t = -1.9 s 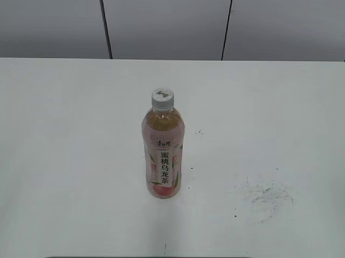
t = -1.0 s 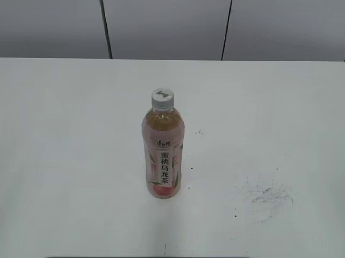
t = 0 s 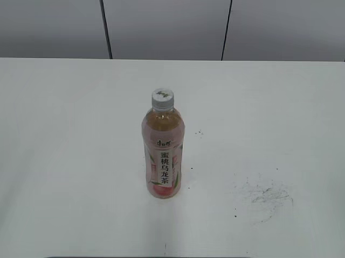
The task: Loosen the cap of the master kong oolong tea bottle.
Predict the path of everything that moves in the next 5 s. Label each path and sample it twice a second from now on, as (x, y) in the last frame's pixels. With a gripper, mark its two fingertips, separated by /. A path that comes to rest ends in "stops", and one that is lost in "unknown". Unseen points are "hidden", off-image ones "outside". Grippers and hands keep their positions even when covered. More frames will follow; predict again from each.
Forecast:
robot's left gripper: outside outside (3, 20)/(39, 20) (67, 60)/(100, 70) (108, 104)/(137, 125) (148, 127)/(173, 150) (158, 125)/(183, 145) (169, 115)/(192, 132) (171, 116)/(190, 130) stops
robot's right gripper: outside outside outside outside outside outside outside outside outside outside (325, 68)/(340, 60)

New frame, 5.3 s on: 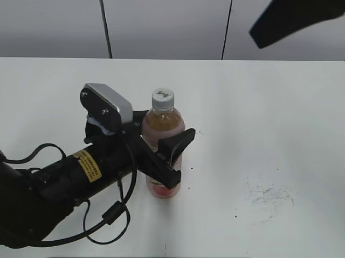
robot's right gripper: (257, 38)/(273, 28) (161, 55)/(185, 47) (144, 81)/(171, 74) (144, 98)/(172, 90) (150, 111)/(178, 104) (142, 96)/(172, 93) (145, 99)/(172, 96) (153, 99)/(170, 96) (152, 101)/(168, 95) (155, 104)/(165, 93) (160, 104)/(166, 92)

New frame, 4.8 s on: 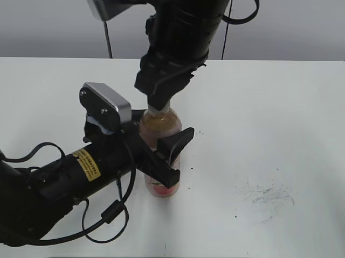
peach oolong tea bottle: (161, 148) (164, 150) (167, 152) stops
white bottle cap: (159, 99) (163, 102) (167, 105) stops
robot's left gripper: (172, 116)/(191, 131) (173, 116)/(192, 132) (178, 119)/(196, 136) stops
robot's right gripper: (158, 104)/(166, 92) (159, 104)/(167, 91) (158, 109)/(180, 95) (161, 110)/(184, 99) (163, 110)/(177, 101) (167, 112)/(171, 98) (174, 113)/(167, 98) (181, 108)/(164, 98) (183, 108)/(164, 97) (172, 118)/(175, 87) (156, 113)/(181, 97)

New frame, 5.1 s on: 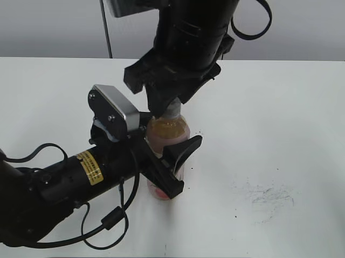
robot's right gripper: (157, 111)/(178, 99) (163, 112)/(172, 99) (170, 115)/(164, 99) (177, 112)/(158, 102) (180, 108)/(160, 103) (175, 122)/(169, 87) (159, 111)/(184, 96) (159, 109)/(175, 103) (165, 113)/(169, 99) (176, 112)/(161, 99) (180, 106)/(160, 102)

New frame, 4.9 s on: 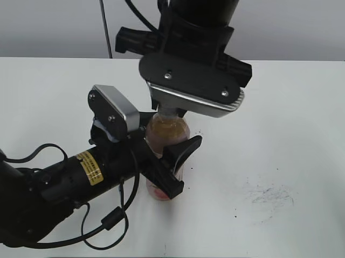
robot's right gripper: (179, 107)/(160, 102) (183, 112)/(160, 95) (164, 115)/(180, 91) (164, 108)/(177, 99) (170, 112)/(169, 97) (179, 109)/(160, 100) (176, 111)/(154, 103) (170, 118)/(173, 90) (155, 111)/(182, 99) (164, 111)/(173, 99) (175, 112)/(160, 100)

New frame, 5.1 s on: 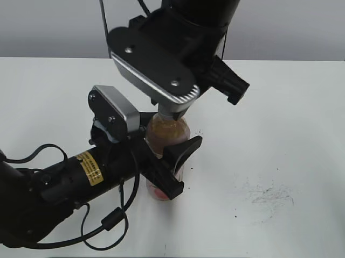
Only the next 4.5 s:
robot's right gripper: (175, 112)/(158, 101) (175, 106)/(156, 106) (165, 119)/(136, 106) (153, 127)/(145, 101) (151, 114)/(169, 94) (152, 110)/(186, 96) (156, 108)/(178, 100) (164, 110)/(173, 98) (172, 111)/(165, 96) (177, 108)/(159, 100)

